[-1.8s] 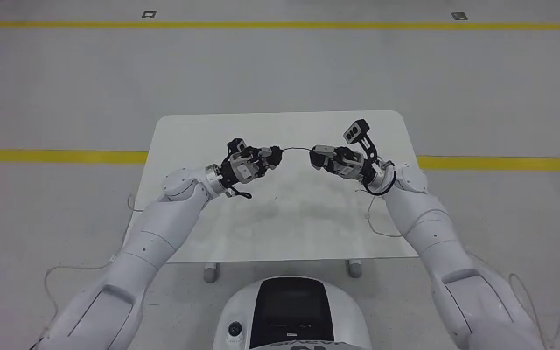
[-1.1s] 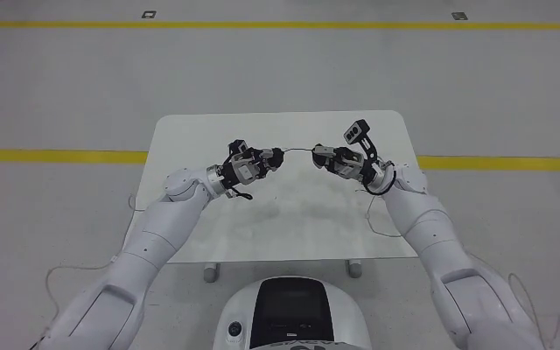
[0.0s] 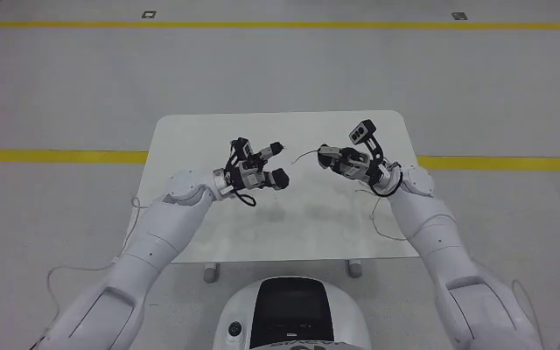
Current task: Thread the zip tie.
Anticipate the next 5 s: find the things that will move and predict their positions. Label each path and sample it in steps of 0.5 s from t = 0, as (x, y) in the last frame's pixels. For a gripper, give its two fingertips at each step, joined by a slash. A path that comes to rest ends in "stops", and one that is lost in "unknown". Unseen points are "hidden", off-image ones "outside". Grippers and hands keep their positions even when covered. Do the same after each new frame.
black zip tie: (306, 153) (301, 157) (296, 160) (292, 163) (292, 166) (293, 171) (295, 174) (295, 177) stops
robot's left gripper: (287, 180)/(279, 145) (291, 178)/(286, 149) (299, 181)/(291, 150) (303, 183)/(293, 151) (303, 181)/(294, 152) (305, 178)/(301, 160) (306, 178)/(306, 168) (306, 177)/(306, 174) (307, 179)/(307, 177) stops
robot's right gripper: (318, 149)/(318, 150) (311, 156)/(311, 156) (307, 157)/(307, 157) (302, 159)/(302, 160) (303, 163)/(303, 164) (305, 168)/(304, 169) (307, 172)/(307, 173) stops

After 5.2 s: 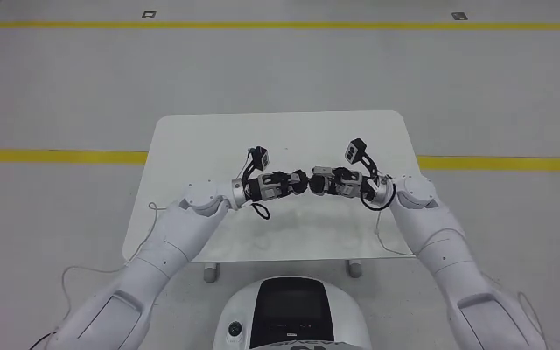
robot's left gripper: (307, 178)/(307, 178) (309, 178)/(309, 177) (308, 168)/(308, 168) stops
robot's right gripper: (313, 169)/(309, 181) (338, 145)/(319, 175) (338, 145)/(319, 175) (338, 145)/(319, 175) (338, 145)/(319, 175) (338, 145)/(319, 175) (338, 145)/(319, 175) (339, 145)/(320, 175) (348, 162)/(359, 180) (361, 160)/(388, 171) (361, 166)/(393, 173)

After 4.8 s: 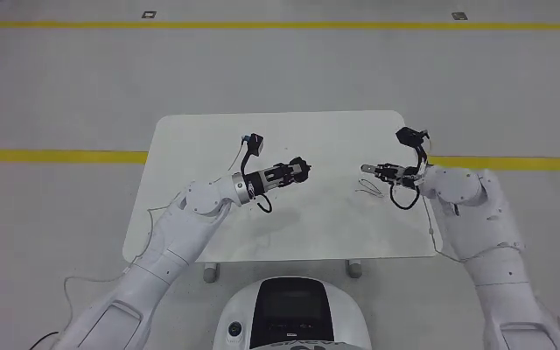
robot's right gripper: (360, 167)/(391, 174) (365, 170)/(402, 166) (357, 183)/(392, 166) (355, 193)/(388, 169) (355, 195)/(385, 168) (353, 196)/(383, 170) (355, 198)/(384, 173) (369, 190)/(377, 183) (370, 187)/(373, 184) (367, 188)/(368, 187) (366, 187)/(367, 187)

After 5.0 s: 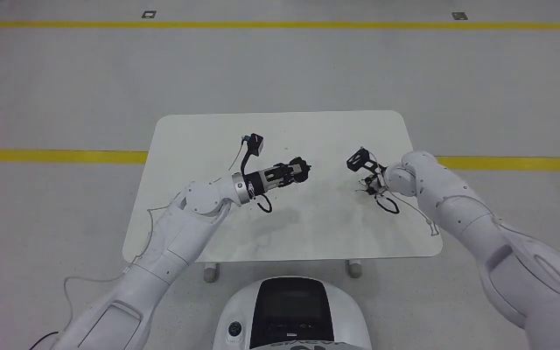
black zip tie: (369, 188) (369, 188) (369, 188) (369, 188) (369, 187) (369, 185) (369, 177) (368, 169) (360, 159) (353, 148) (354, 152)
robot's right gripper: (366, 187)/(367, 187) (364, 187)/(367, 185) (363, 188)/(366, 186) (364, 186)/(366, 185) (361, 189)/(368, 182) (365, 186)/(365, 185) (364, 175)/(364, 175) (367, 164)/(368, 164) (352, 147)/(352, 147) (350, 143)/(350, 142) (367, 143)/(367, 142)

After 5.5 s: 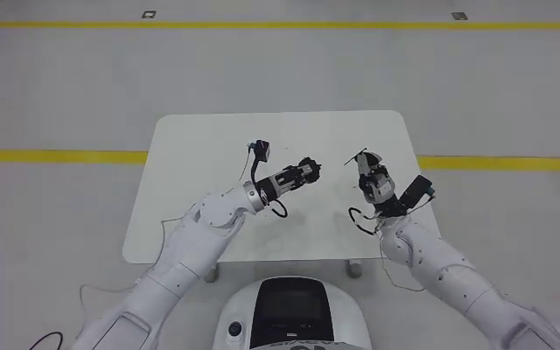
black zip tie: (355, 156) (351, 157) (343, 157) stops
robot's right gripper: (360, 152)/(361, 152) (357, 152)/(357, 152) (348, 153)/(349, 152) stops

